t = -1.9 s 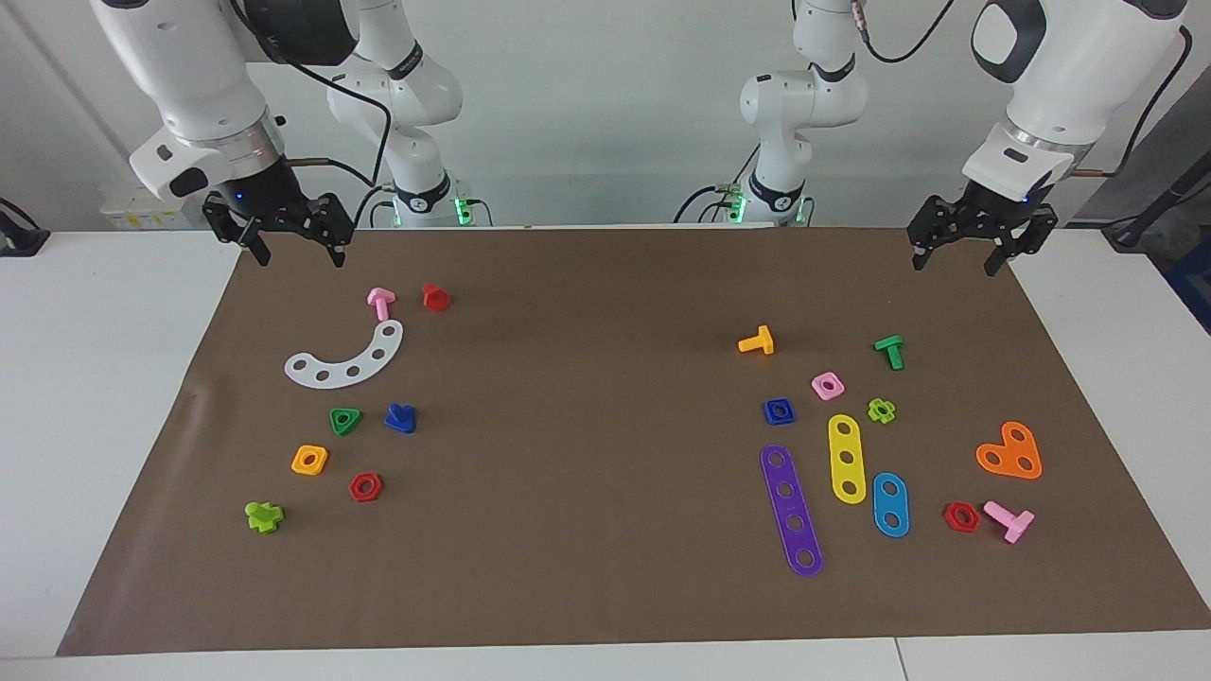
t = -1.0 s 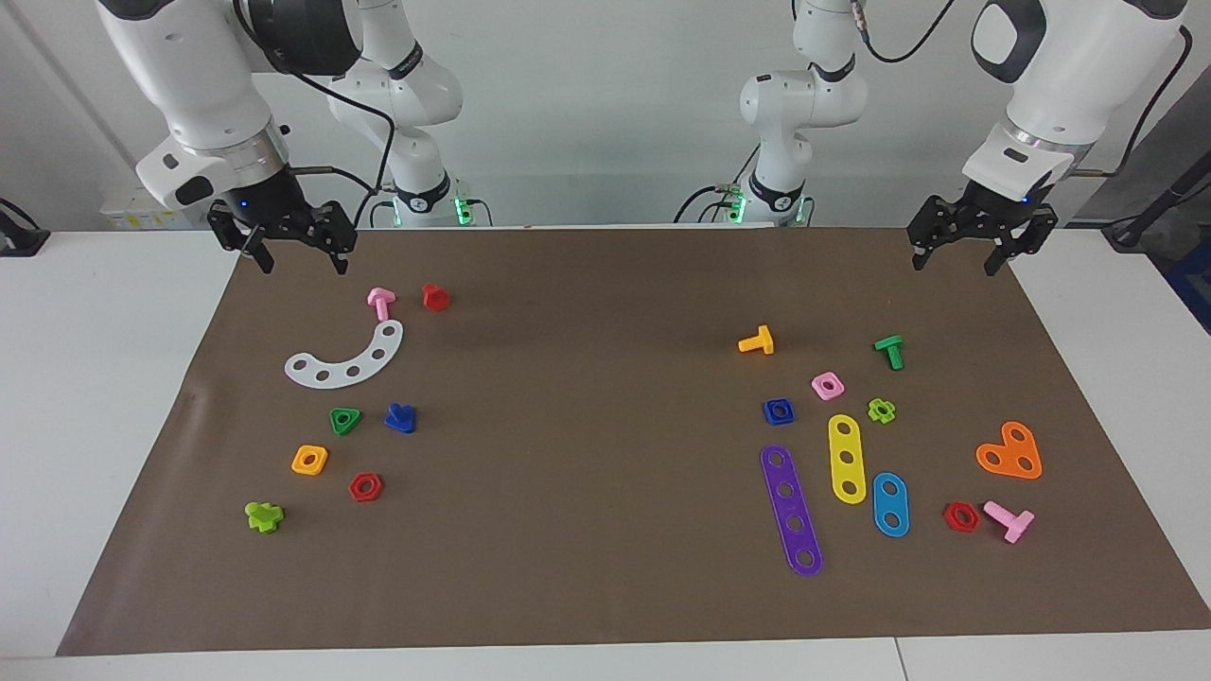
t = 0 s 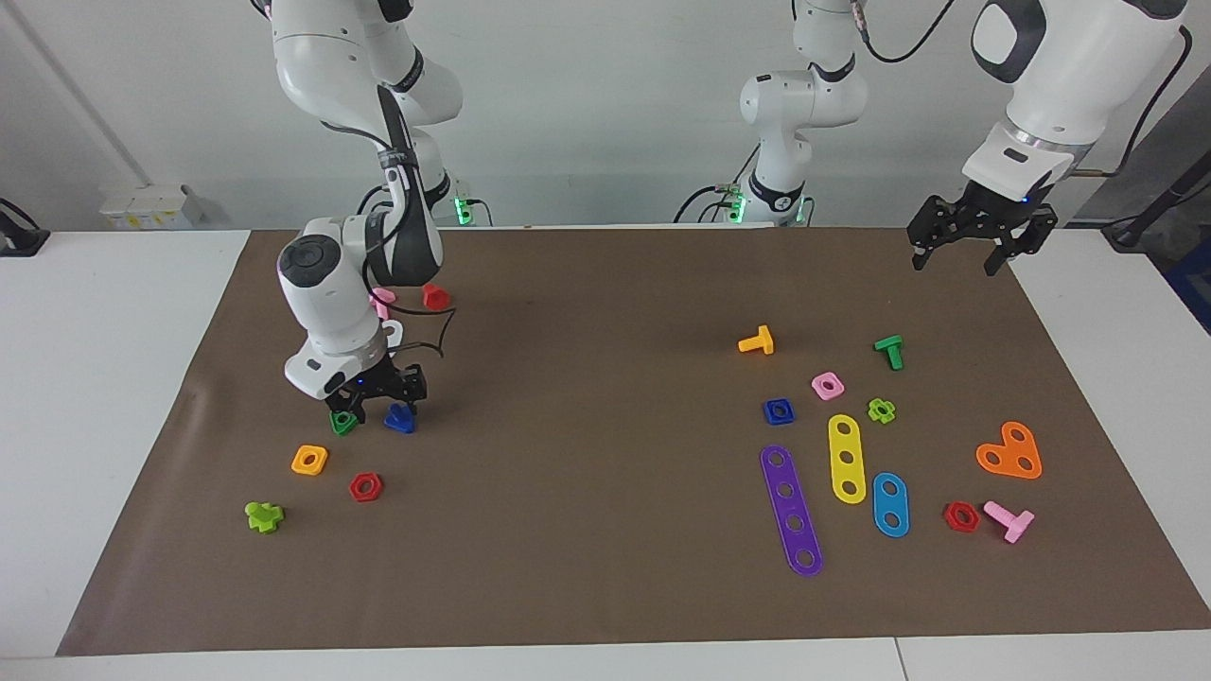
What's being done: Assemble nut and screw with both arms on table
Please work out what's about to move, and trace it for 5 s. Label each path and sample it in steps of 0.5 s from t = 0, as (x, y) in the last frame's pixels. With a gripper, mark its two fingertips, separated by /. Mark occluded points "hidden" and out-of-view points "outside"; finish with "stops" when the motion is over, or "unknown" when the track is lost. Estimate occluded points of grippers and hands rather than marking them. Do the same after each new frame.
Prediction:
blue screw: (401, 418) (401, 418) (401, 418) (401, 418) (401, 418) (401, 418) (401, 418) (401, 419) (412, 411) (525, 381) (602, 390)
robot's right gripper: (363, 419)/(411, 412) (379, 424)/(408, 419) (386, 423)/(411, 419) (387, 422)/(412, 417) (388, 420)/(412, 415) (386, 419)/(411, 415) (388, 419)/(410, 415) (393, 420)/(404, 418) (419, 397)/(431, 397) (543, 378)/(556, 378) (624, 398)/(635, 399)

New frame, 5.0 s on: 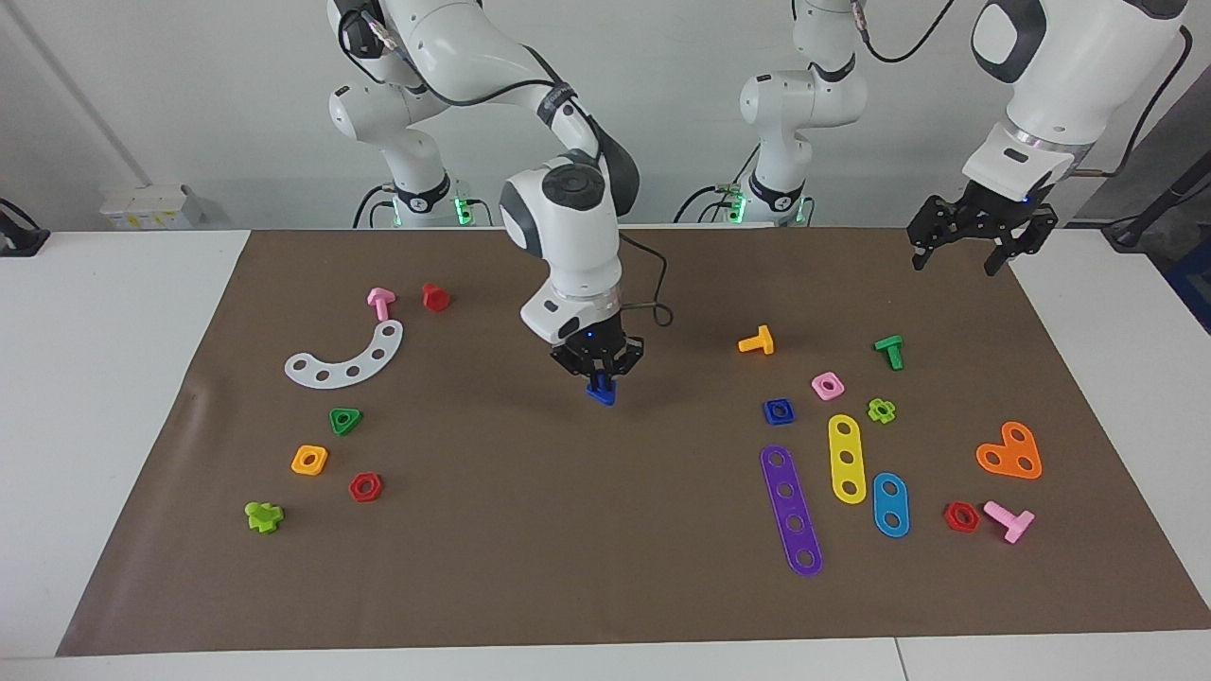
blue screw: (600, 390) (640, 403) stops
robot's left gripper: (923, 264)/(990, 268) (923, 264)/(990, 268) (923, 264)/(990, 268) (923, 264)/(990, 268) (919, 262)/(986, 267) (869, 292)/(933, 294) (796, 353)/(853, 352) (779, 390)/(832, 387) (766, 416)/(815, 413) (765, 417)/(808, 414) (771, 417)/(795, 416)
robot's right gripper: (622, 397)/(633, 398) (636, 406)/(647, 406) (624, 404)/(660, 407) (535, 384)/(594, 391) (358, 350)/(424, 357) (270, 295)/(337, 304) (234, 273)/(301, 280) (239, 262)/(310, 265) (241, 260)/(313, 262) (249, 262)/(320, 263) (256, 257)/(325, 258)

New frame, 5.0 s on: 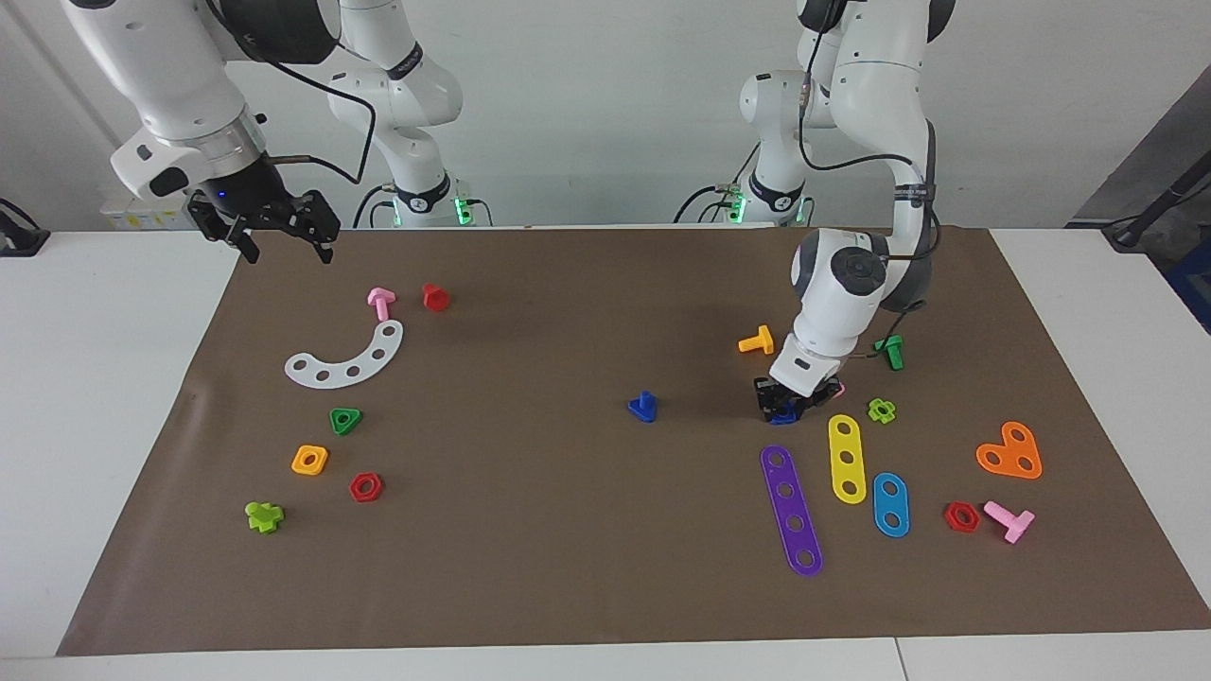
blue square nut: (781, 412) (790, 414) (766, 418) (729, 414) (680, 402) (668, 401) (666, 401) (650, 396) stops
robot's left gripper: (771, 417)/(796, 416) (780, 420)/(805, 418) (757, 426)/(785, 426) (695, 416)/(722, 416) (660, 404)/(687, 406) (655, 406)/(681, 407) (646, 404)/(672, 406) (639, 402)/(665, 404) (634, 400)/(660, 402) (628, 400)/(665, 404) (633, 399)/(686, 403)

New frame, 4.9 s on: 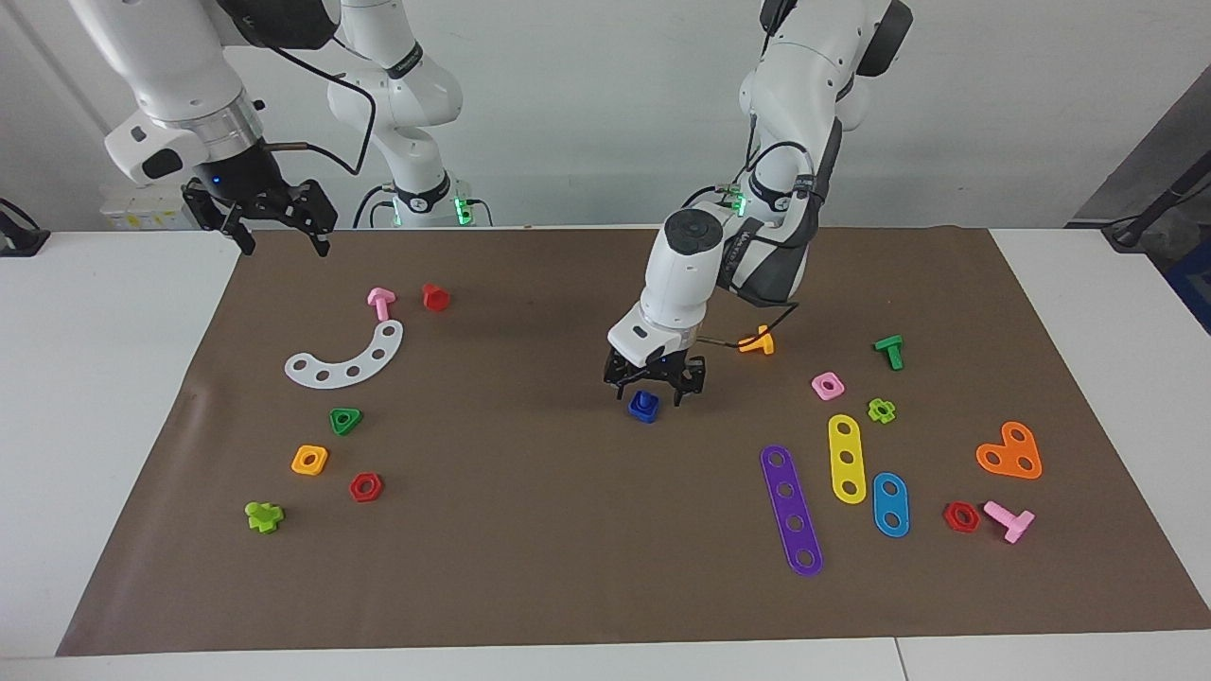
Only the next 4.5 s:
robot's left gripper: (625, 397)/(678, 403) (694, 384)/(750, 385) (770, 372)/(830, 374) (820, 363)/(882, 364) (859, 337)/(923, 339) (881, 304)/(945, 305) (900, 282)/(966, 283) (906, 275)/(973, 276) stops

